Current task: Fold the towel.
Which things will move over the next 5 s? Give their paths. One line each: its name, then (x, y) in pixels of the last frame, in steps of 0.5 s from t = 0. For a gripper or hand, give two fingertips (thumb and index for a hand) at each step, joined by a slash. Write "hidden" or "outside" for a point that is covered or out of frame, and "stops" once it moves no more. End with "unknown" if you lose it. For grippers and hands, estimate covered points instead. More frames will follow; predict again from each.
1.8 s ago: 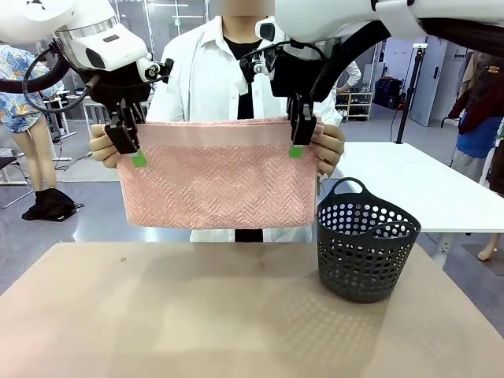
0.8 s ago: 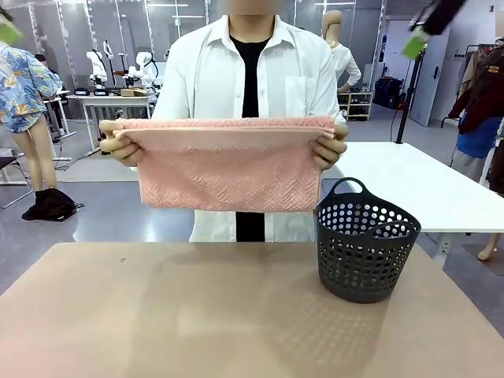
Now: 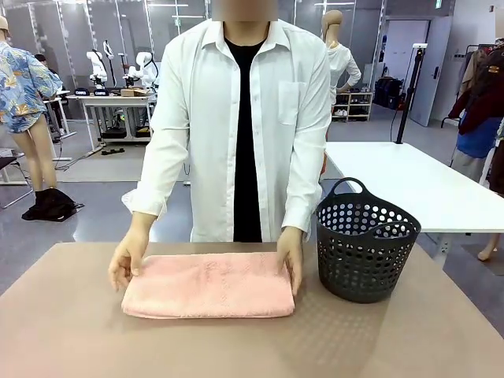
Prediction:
pink towel: (209, 285) (219, 284) (229, 284) (238, 283) (242, 281) (241, 289) (238, 309) (237, 313) stops
black perforated basket: (366, 245) (366, 245) (366, 245) (366, 245) (366, 245) (366, 245) (366, 245) (367, 245) (336, 202) (350, 164) (373, 147)
hand on the left: (136, 274)/(117, 291) (180, 263)/(164, 281) (225, 252)/(212, 271) (254, 250)/(252, 266) (242, 253)/(244, 266) (213, 247)/(206, 263) (205, 253)/(202, 268) (246, 228)/(251, 235) (278, 210)/(285, 226) (335, 172)/(342, 194) (371, 126)/(383, 144)
hand on the right: (279, 272)/(295, 295) (274, 271)/(288, 287) (269, 271)/(282, 279) (268, 267)/(278, 275) (267, 258)/(278, 271) (264, 252)/(279, 268) (276, 253)/(283, 272) (327, 206)/(321, 215) (339, 163)/(331, 169) (358, 139)/(348, 144) (360, 123)/(360, 129)

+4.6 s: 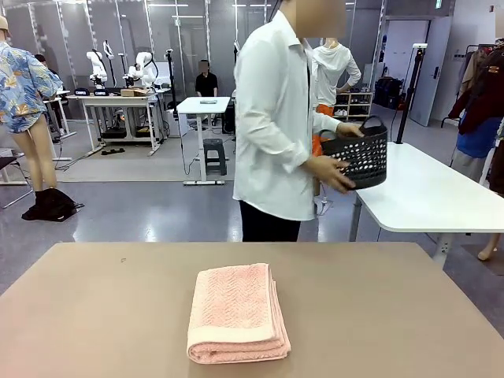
black perforated basket: (355, 157) (378, 145) (380, 152) stops
hand on the left: (348, 164)/(355, 186) (376, 117)/(390, 133) (385, 131)/(399, 138) (389, 133)/(403, 138) (325, 203)/(335, 207) (322, 211)/(329, 211) (325, 212)/(331, 211) (325, 216)/(330, 216) (317, 209)/(322, 209) (313, 204)/(318, 204) (315, 205)/(320, 205)
hand on the right: (362, 135)/(352, 139) (360, 120)/(361, 126) (367, 126)/(370, 132) (370, 126)/(373, 132) outside outside outside outside outside outside outside
robot's left gripper: outside outside (78, 196)/(61, 202) (138, 239)/(120, 250) (162, 268)/(144, 284) (175, 285)/(155, 300) (174, 284)/(155, 299) (174, 285)/(155, 299) (183, 292)/(165, 308) (200, 291)/(180, 307) (212, 292)/(192, 308)

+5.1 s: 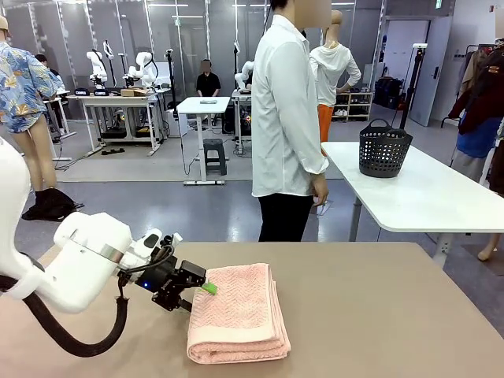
pink towel: (237, 313) (239, 313) (239, 313) (239, 312) (220, 311) (200, 310) (127, 305) (79, 312) (57, 309) (49, 306) (48, 308)
hand on the left: (315, 205)/(320, 205) (304, 215)/(310, 215) (310, 213)/(317, 213) stops
robot's left gripper: (214, 293)/(195, 309) (223, 296)/(208, 309) (221, 298)/(215, 302) (220, 296)/(217, 299) (220, 296)/(217, 299) (192, 295)/(188, 298) (115, 283)/(112, 286) (65, 295)/(62, 298) (42, 295)/(38, 297) (36, 289)/(22, 295) (30, 281)/(4, 290)

